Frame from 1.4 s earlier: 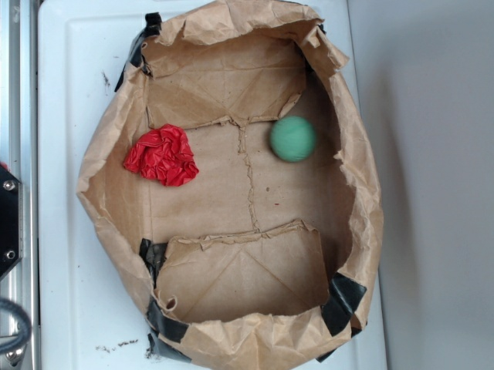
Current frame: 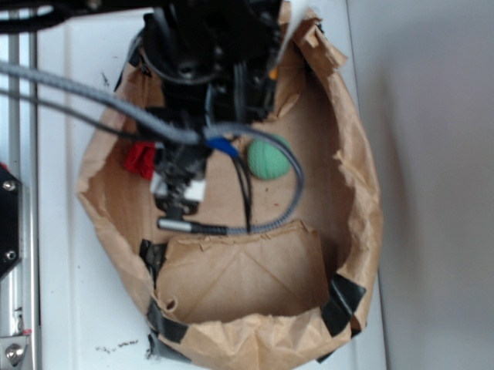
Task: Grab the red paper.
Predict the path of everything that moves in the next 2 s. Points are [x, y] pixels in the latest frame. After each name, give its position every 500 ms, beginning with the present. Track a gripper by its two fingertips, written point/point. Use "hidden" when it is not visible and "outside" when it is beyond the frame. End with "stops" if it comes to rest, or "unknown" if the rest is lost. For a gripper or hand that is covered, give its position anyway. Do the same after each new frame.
crumpled red paper: [162, 155] [162, 155] [162, 155] [161, 159] [181, 146]
robot's right gripper: [203, 118]/[185, 198] [205, 115]/[187, 196] [204, 133]/[186, 198] [195, 154]/[180, 199] [219, 143]/[206, 184]

